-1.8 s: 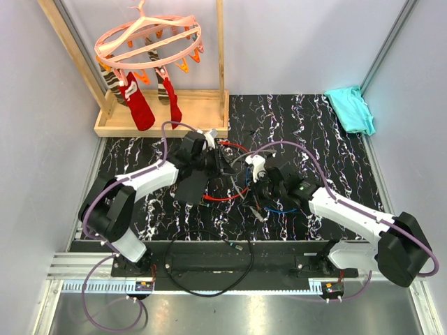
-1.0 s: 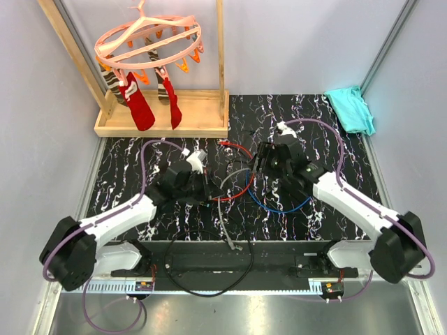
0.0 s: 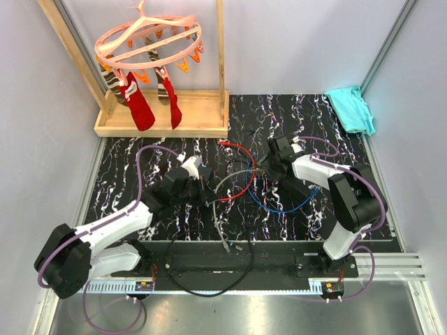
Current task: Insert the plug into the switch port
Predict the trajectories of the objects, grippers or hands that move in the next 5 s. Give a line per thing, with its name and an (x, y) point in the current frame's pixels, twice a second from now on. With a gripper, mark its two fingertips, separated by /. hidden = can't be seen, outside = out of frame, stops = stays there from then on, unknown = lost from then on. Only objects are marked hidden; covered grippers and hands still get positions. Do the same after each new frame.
gray ethernet cable: (225, 200) (224, 200) (227, 194) (273, 157) (279, 170) (264, 205) (260, 205) (256, 204) stops
left gripper: (216, 202)/(217, 198) (215, 203)/(217, 199) (211, 209)/(213, 196) (198, 198)/(198, 181) (187, 185)/(192, 173) (180, 174)/(193, 169) (183, 176)/(196, 170) stops
right gripper: (256, 167)/(261, 173) (258, 167)/(261, 172) (259, 148)/(263, 150) (279, 109)/(284, 111) (259, 133)/(263, 133) (221, 185)/(224, 182) (216, 188)/(218, 185) (212, 190)/(214, 186) stops

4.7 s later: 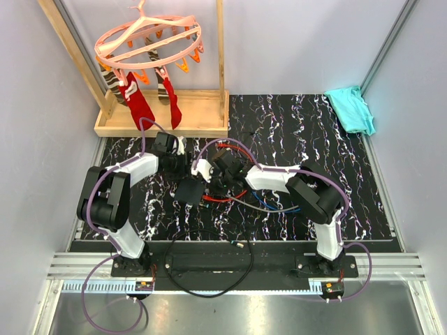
black ethernet cable: (210, 254) (209, 255) (208, 255) (208, 255) (207, 255) (207, 255) (207, 255) (204, 254) (201, 250) stops

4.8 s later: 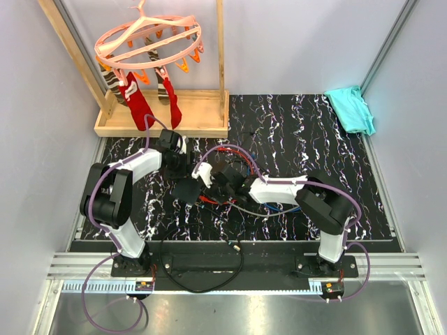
blue ethernet cable: (275, 196) (275, 196) (275, 196) (275, 197) (275, 198) (275, 198) (275, 198) (278, 195) (284, 190) (286, 194) (277, 194)
red ethernet cable: (233, 177) (233, 178) (232, 178) (230, 184) stops
black power adapter: (295, 188) (295, 188) (295, 188) (295, 188) (295, 188) (295, 188) (295, 188) (298, 184) (302, 179) stops
left gripper: (184, 177)/(197, 171) (182, 179)/(195, 172) (179, 180)/(193, 173) (177, 182)/(191, 174) (175, 185)/(187, 174) (174, 188)/(181, 175) (172, 192)/(176, 176) (173, 193)/(175, 176) (174, 193)/(177, 176) (180, 191)/(182, 176) (188, 187)/(193, 175)
right gripper: (205, 194)/(208, 191) (205, 195)/(208, 191) (205, 195)/(207, 191) (203, 199)/(206, 196) (214, 191)/(218, 189) (229, 180)/(235, 178) (245, 168)/(251, 168) (258, 165)/(264, 165) (270, 164)/(274, 165) (268, 176)/(272, 178) (250, 172)/(252, 176)

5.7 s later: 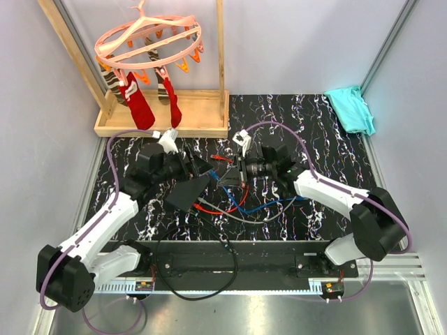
blue ethernet cable: (255, 201) (254, 202) (248, 203) (245, 204) (245, 204) (246, 204) (254, 205) (258, 206) (256, 208) stops
left gripper: (207, 176)/(213, 168) (209, 175)/(212, 170) (200, 179)/(203, 175) (194, 183)/(197, 179) (192, 183)/(196, 178) (184, 182)/(194, 171) (177, 178)/(190, 168) (179, 179)/(192, 173) (183, 178)/(196, 174) (186, 179)/(199, 175) (186, 181)/(200, 176)
right gripper: (218, 181)/(220, 185) (216, 184)/(218, 187) (211, 186)/(214, 190) (203, 198)/(206, 201) (200, 198)/(203, 201) (201, 196)/(204, 200) (216, 186)/(219, 190) (219, 184)/(223, 187) (214, 190)/(217, 193) stops

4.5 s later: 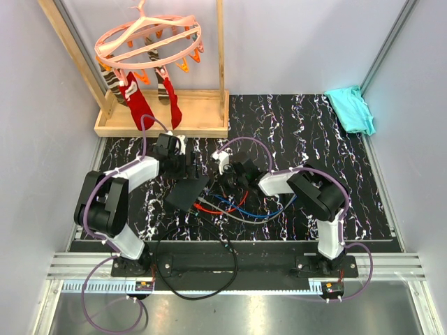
black network switch: (187, 190) (186, 189) (186, 188) (186, 188) (186, 188) (187, 188) (187, 188) (188, 189) (189, 189) (192, 190) (209, 193)
gray ethernet cable: (255, 214) (255, 213) (255, 213) (255, 213) (255, 213) (255, 213) (255, 213) (255, 212) (257, 211) (260, 211) (276, 216)
blue ethernet cable: (255, 208) (254, 207) (254, 207) (254, 207) (254, 207) (254, 207) (254, 206) (254, 205) (257, 203) (260, 204) (277, 209)
red ethernet cable: (228, 187) (228, 186) (228, 185) (228, 185) (228, 185) (228, 185) (228, 185) (229, 184) (230, 181) (232, 182) (244, 187)
black ethernet cable: (198, 254) (198, 253) (198, 253) (198, 253) (198, 253) (198, 253) (198, 253) (198, 253) (201, 252) (202, 252) (210, 256)
left gripper: (186, 179)/(199, 175) (186, 181)/(200, 177) (186, 180)/(199, 176) (186, 179)/(199, 175) (186, 179)/(199, 175) (186, 180)/(199, 175) (187, 180)/(200, 176) (186, 179)/(199, 174) (180, 176)/(194, 171) (181, 189)/(194, 183) (197, 195)/(209, 185)
right gripper: (212, 191)/(215, 195) (212, 191)/(214, 194) (212, 191)/(214, 194) (210, 190)/(213, 193) (210, 190)/(213, 193) (210, 190)/(213, 193) (210, 189)/(213, 192) (211, 185)/(215, 190) (225, 172)/(234, 183) (262, 168)/(268, 183) (281, 175)/(285, 190)

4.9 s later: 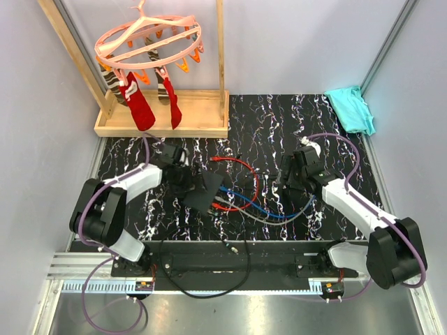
black network switch: (203, 191) (221, 197) stops
gray ethernet cable: (271, 214) (288, 218) (288, 218) (291, 217) (291, 216) (287, 201) stops
blue ethernet cable: (271, 207) (290, 211) (291, 211) (293, 211) (293, 208) (288, 192) stops
red ethernet cable: (237, 185) (260, 192) stops
black ethernet cable: (207, 254) (215, 260) stops
black power adapter: (301, 178) (301, 178) (301, 178) (301, 178) (298, 176) (269, 130) (189, 151) (175, 189) stops
left gripper: (193, 195)/(206, 186) (205, 195)/(217, 184) (188, 185)/(194, 172) (177, 188)/(181, 173) (176, 186)/(181, 172) (175, 186)/(180, 171) (114, 176)/(159, 174) (114, 178)/(158, 175) (152, 181)/(170, 171) (204, 187)/(212, 174) (237, 191)/(247, 178)
right gripper: (281, 174)/(284, 190) (281, 178)/(288, 190) (291, 172)/(301, 186) (297, 163)/(308, 178) (295, 166)/(307, 176) (266, 125)/(276, 132) (184, 146)/(195, 152) (172, 179)/(184, 185) (201, 159)/(212, 168) (258, 155)/(267, 169) (300, 162)/(307, 178)

